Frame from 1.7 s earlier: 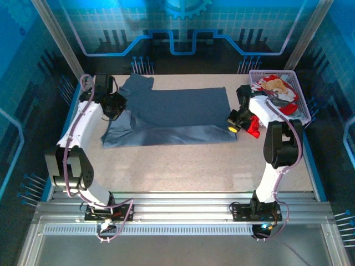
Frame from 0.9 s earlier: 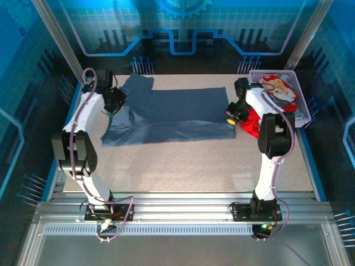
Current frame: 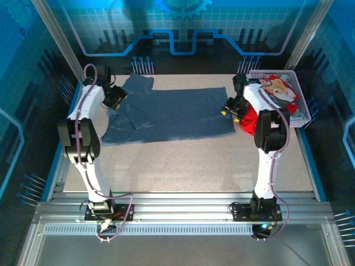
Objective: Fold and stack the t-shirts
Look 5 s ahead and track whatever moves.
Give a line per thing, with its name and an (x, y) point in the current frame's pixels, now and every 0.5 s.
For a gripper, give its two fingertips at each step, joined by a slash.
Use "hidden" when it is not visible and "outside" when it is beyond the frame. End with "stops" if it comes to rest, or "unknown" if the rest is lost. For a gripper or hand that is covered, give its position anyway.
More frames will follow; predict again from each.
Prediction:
dark blue t-shirt: (165, 113) (165, 113) (165, 113) (165, 113) (164, 115) (166, 133) (167, 137) stops
robot's left gripper: (116, 102)/(122, 96) (109, 141)/(113, 134) (102, 150)/(105, 142) (103, 142)/(103, 142) (100, 143)/(100, 143) (97, 162)/(97, 162) (97, 153)/(104, 143) (131, 153)/(137, 146) (137, 145)/(137, 145) (148, 132)/(148, 132) (154, 131)/(159, 130)
robot's right gripper: (227, 112)/(236, 118) (233, 127)/(241, 133) (235, 134)/(242, 142) (233, 130)/(237, 136) (234, 134)/(235, 134) (242, 160)/(242, 160) (234, 149)/(243, 155) (195, 135)/(202, 139) stops

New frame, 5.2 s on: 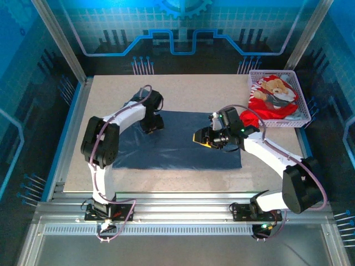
dark blue t-shirt: (167, 137) (167, 137) (167, 137) (160, 140) (154, 143) stops
robot's left gripper: (151, 128)/(159, 126) (135, 137)/(137, 136) (128, 142)/(129, 141) (119, 146)/(120, 145) (107, 136)/(112, 131) (119, 98)/(125, 91) (122, 93)/(128, 87) (121, 92)/(127, 86) (124, 94)/(130, 88) (127, 99)/(129, 97) (127, 102)/(127, 102)
robot's right gripper: (195, 137)/(201, 140) (204, 138)/(208, 141) (211, 140)/(216, 143) (205, 150)/(211, 153) (203, 141)/(211, 144) (219, 114)/(226, 118) (219, 115)/(226, 118) (221, 117)/(222, 117) stops

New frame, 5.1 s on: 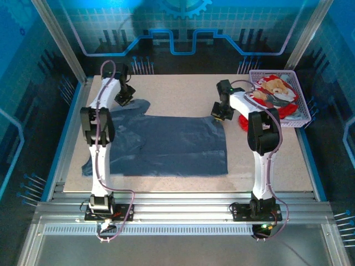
dark blue t-shirt: (154, 144) (155, 145) (156, 152) (155, 155) (155, 155) (155, 156) (155, 157) (155, 157) (154, 158) (154, 158) (160, 149)
robot's left gripper: (126, 99)/(126, 99) (117, 107)/(117, 107) (101, 128)/(101, 128) (97, 142)/(97, 142) (93, 148)/(93, 148) (91, 158)/(91, 158) (94, 164)/(94, 164) (96, 168)/(97, 168) (93, 170)/(100, 162) (99, 142)/(102, 138) (109, 128)/(112, 124)
robot's right gripper: (220, 116)/(220, 116) (221, 113)/(221, 113) (223, 123)/(224, 123) (224, 137)/(224, 137) (226, 141)/(226, 141) (227, 144)/(227, 144) (227, 146)/(228, 146) (225, 144)/(232, 146) (219, 145)/(223, 146) (211, 143)/(214, 144) (214, 128)/(217, 130)

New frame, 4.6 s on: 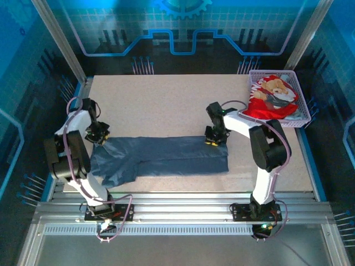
dark blue t-shirt: (154, 158) (162, 146) (170, 135) (170, 135) (170, 135) (170, 135) (171, 135) stops
robot's left gripper: (101, 140)/(103, 137) (111, 124)/(114, 120) (104, 121)/(111, 114) (113, 138)/(119, 134) (116, 137)/(119, 135) (114, 142)/(120, 138) (119, 141)/(120, 140) (117, 137)/(117, 137) (115, 128)/(115, 128) (115, 121)/(115, 121) (116, 118)/(116, 118)
robot's right gripper: (210, 140)/(214, 142) (215, 124)/(219, 126) (216, 116)/(225, 119) (202, 123)/(210, 128) (200, 123)/(208, 127) (199, 122)/(207, 126) (195, 123)/(203, 128) (196, 125)/(204, 129) stops

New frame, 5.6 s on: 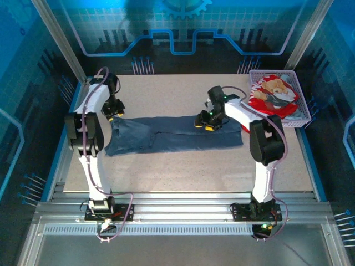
dark blue t-shirt: (173, 134) (173, 134) (177, 134) (181, 133) (181, 133) (184, 132) (187, 129) stops
robot's left gripper: (110, 116)/(117, 114) (126, 124)/(128, 123) (132, 114)/(134, 113) (159, 91)/(162, 88) (152, 100)/(153, 98) (157, 109)/(157, 107) (172, 98)/(173, 95) (164, 104)/(168, 98) (165, 181)/(173, 177) (170, 179)/(178, 174) (173, 179)/(174, 178)
robot's right gripper: (199, 124)/(207, 127) (206, 119)/(213, 122) (218, 130)/(226, 132) (202, 150)/(210, 154) (183, 113)/(189, 115) (184, 117)/(189, 119) (194, 116)/(199, 121) (199, 108)/(206, 117) (212, 154)/(222, 160) (215, 171)/(225, 177) (215, 171)/(224, 177)

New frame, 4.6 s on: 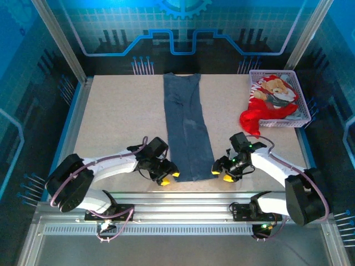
dark blue t-shirt: (188, 128) (187, 129) (186, 131) (185, 131) (185, 132) (184, 132) (184, 132) (183, 131) (181, 130) (181, 126) (180, 119)
robot's left gripper: (170, 178)/(178, 173) (173, 178)/(174, 178) (168, 181)/(168, 181) (167, 181)/(167, 181) (165, 182)/(165, 182) (165, 182)/(165, 182) (165, 181)/(165, 181) (163, 182)/(163, 182) (162, 177)/(162, 177) (162, 143)/(162, 143) (164, 113)/(164, 113)
robot's right gripper: (215, 171)/(224, 177) (215, 171)/(224, 176) (209, 175)/(217, 179) (211, 178)/(214, 180) (208, 177)/(214, 180) (207, 177)/(212, 181) (207, 178)/(210, 180) (199, 179)/(199, 179) (201, 177)/(202, 177) (199, 148)/(199, 148) (196, 117)/(196, 118)

